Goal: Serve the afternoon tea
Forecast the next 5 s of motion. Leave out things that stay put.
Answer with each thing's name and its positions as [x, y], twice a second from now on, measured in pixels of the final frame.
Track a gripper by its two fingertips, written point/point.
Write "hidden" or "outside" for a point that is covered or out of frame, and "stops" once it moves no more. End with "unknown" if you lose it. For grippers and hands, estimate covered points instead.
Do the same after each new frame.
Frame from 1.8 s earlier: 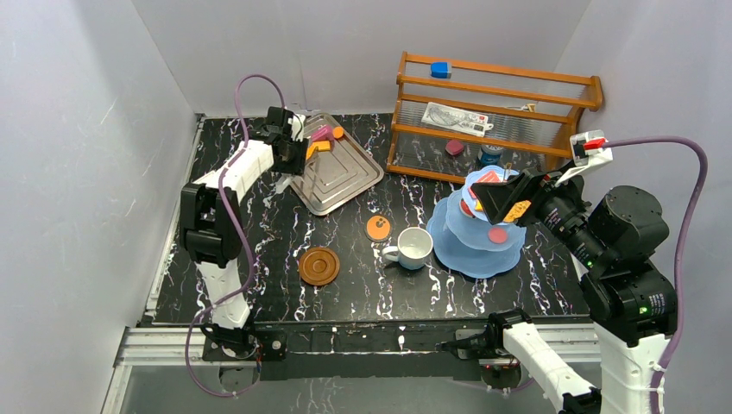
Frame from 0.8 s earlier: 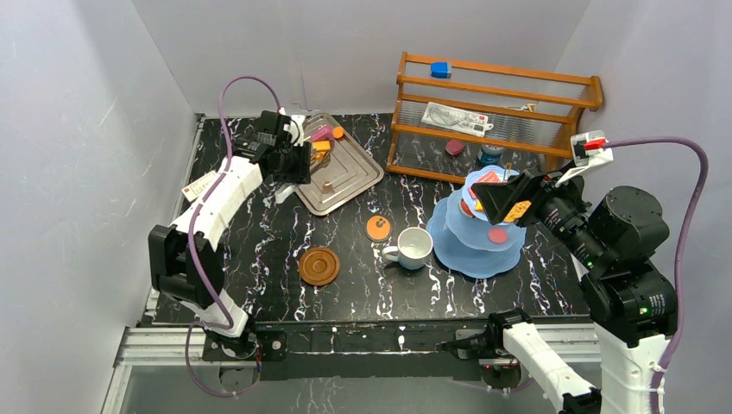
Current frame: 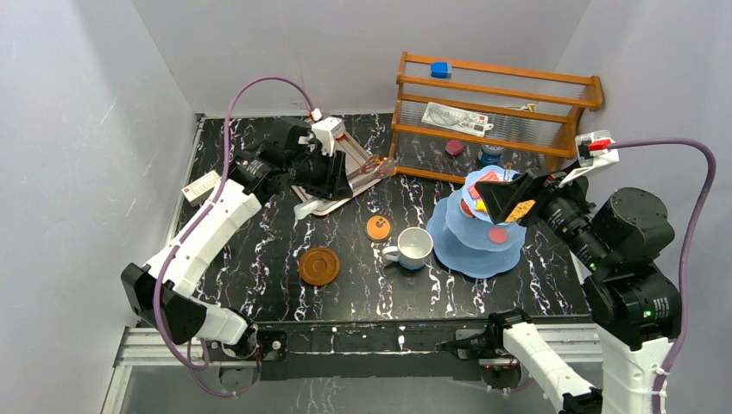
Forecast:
metal serving tongs: [345, 189] [373, 210] [402, 232] [413, 240] [423, 242] [425, 240] [426, 238] [423, 235] [417, 232] [389, 221] [346, 197]
orange fish-shaped pastry: [384, 167] [419, 196] [454, 225] [466, 235] [474, 239] [475, 236] [475, 233] stops
robot's left gripper: [342, 190]/[352, 194] [374, 212]/[381, 217] [398, 235]/[405, 241] [413, 247]/[420, 253] [420, 247]/[427, 253] [424, 245]/[431, 251] [423, 241]/[430, 247] [419, 239]/[428, 246] [411, 235]/[420, 242] [387, 225]/[397, 231] [341, 197]/[353, 202]

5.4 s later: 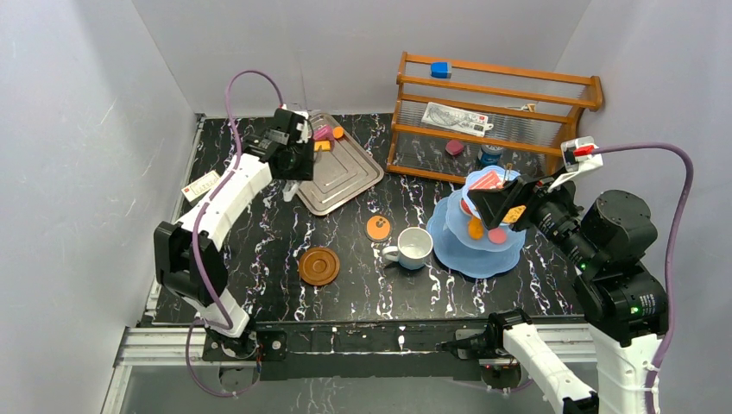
metal serving tongs: [301, 174] [275, 155] [274, 155] [278, 160] [279, 161] [279, 159] [277, 156] [303, 164] [349, 182] [379, 200] [396, 207]
white iced donut: hidden [285, 142] [285, 142] [285, 140] [286, 140] [286, 140] [286, 136] [322, 142] [385, 162] [425, 189] [440, 201]
robot's left gripper: [295, 176]/[308, 177] [267, 160]/[280, 159] [268, 162]/[281, 161] [270, 166]/[283, 166] [271, 165]/[284, 165] [272, 165]/[284, 165] [271, 161]/[282, 161] [297, 170]/[308, 170] [347, 187]/[357, 191] [372, 205]/[379, 212] [388, 206]/[394, 214]
robot's right gripper: [468, 187]/[503, 180] [468, 189]/[503, 181] [468, 188]/[502, 181] [467, 187]/[501, 179] [467, 185]/[501, 179] [466, 185]/[501, 178] [468, 184]/[502, 177] [469, 184]/[504, 177] [476, 179]/[513, 172] [479, 174]/[516, 167] [480, 175]/[517, 168]

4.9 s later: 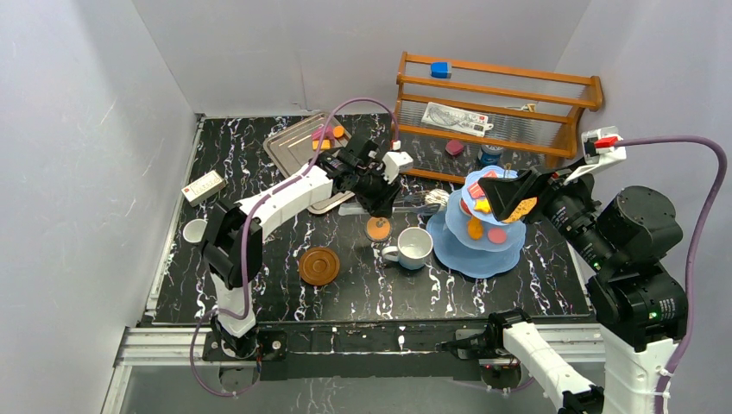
metal serving tongs: [392, 207] [406, 207] [417, 212] [419, 215] [417, 213] [410, 210] [398, 207] [369, 193] [322, 169] [306, 164] [296, 155]
robot's left gripper: [385, 206]/[390, 215] [400, 210]/[405, 218] [410, 215]/[415, 223] [410, 215]/[415, 225] [407, 213]/[414, 225] [401, 209]/[407, 220] [390, 207]/[397, 217] [367, 189]/[376, 196] [311, 170]/[323, 172] [299, 168]/[312, 170] [288, 157]/[300, 157]

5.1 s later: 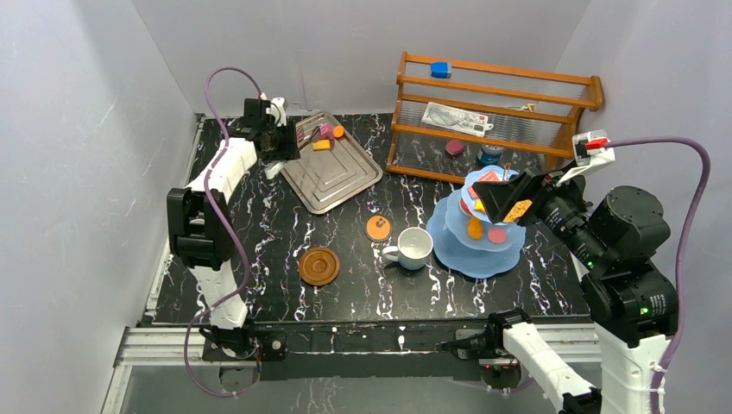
metal serving tongs: [293, 152] [297, 156] [301, 158] [301, 161] [301, 164] [300, 166] [296, 164] [301, 165] [304, 165] [304, 162] [304, 157]
robot's left gripper: [288, 157]/[299, 157] [292, 159]/[303, 158] [293, 162]/[304, 162] [292, 163]/[302, 162] [295, 167]/[305, 167] [299, 172]/[308, 171] [291, 168]/[301, 167] [296, 169]/[306, 168] [304, 172]/[313, 172] [298, 167]/[307, 170] [298, 158]/[307, 162]

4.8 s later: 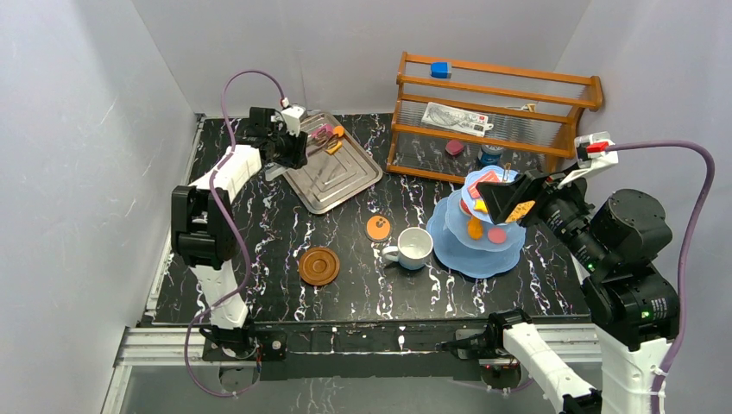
metal serving tongs: [303, 157] [305, 158] [308, 160] [308, 165] [307, 172] [308, 174] [335, 182] [369, 205] [397, 239] [417, 263] [428, 264]
yellow rectangular biscuit: [334, 146] [333, 146] [333, 145] [331, 150] [329, 158] [333, 156] [368, 161] [413, 188] [445, 227] [463, 255] [470, 255]
robot's left gripper: [298, 158]/[307, 162] [300, 160]/[309, 165] [305, 162]/[313, 166] [305, 165]/[313, 169] [303, 173]/[311, 177] [305, 175]/[313, 179] [330, 182]/[338, 187] [363, 206]/[369, 214] [390, 246]/[395, 255] [409, 263]/[414, 272] [424, 261]/[429, 270]

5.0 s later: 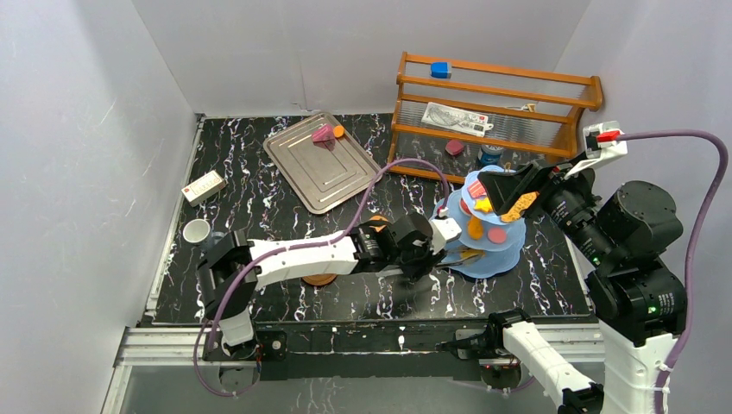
metal serving tongs: [428, 264] [437, 265] [439, 263] [438, 262] [425, 260] [409, 257] [383, 228] [352, 188] [322, 148] [312, 140] [313, 145]
robot's left gripper: [424, 261]/[429, 270] [431, 263]/[436, 272] [436, 261]/[441, 269] [434, 261]/[440, 270] [427, 260]/[432, 269] [405, 260]/[412, 269] [385, 236]/[393, 244] [333, 184]/[344, 189] [308, 146]/[320, 149] [305, 144]/[316, 146] [307, 150]/[318, 153]
robot's right gripper: [479, 169]/[516, 163] [480, 169]/[517, 162] [481, 169]/[518, 162] [482, 170]/[519, 163] [482, 170]/[519, 163] [482, 170]/[519, 163] [480, 173]/[516, 166] [473, 184]/[508, 177] stops

